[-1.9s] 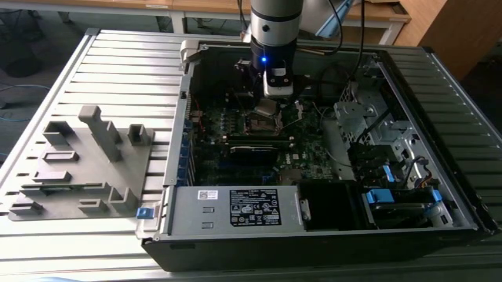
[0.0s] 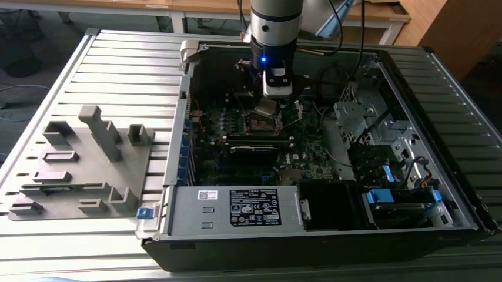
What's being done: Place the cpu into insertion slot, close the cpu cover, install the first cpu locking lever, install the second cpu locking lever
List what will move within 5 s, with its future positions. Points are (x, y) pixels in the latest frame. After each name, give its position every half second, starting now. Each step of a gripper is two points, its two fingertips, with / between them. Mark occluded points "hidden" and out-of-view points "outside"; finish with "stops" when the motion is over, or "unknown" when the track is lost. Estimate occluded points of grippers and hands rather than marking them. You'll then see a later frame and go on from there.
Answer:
gripper: (278, 110)/(261, 103) (278, 110)/(261, 104) (278, 111)/(260, 105) (278, 113)/(260, 106) (278, 114)/(261, 107) (278, 116)/(262, 107) (277, 117)/(263, 108) (277, 119)/(264, 108) stops

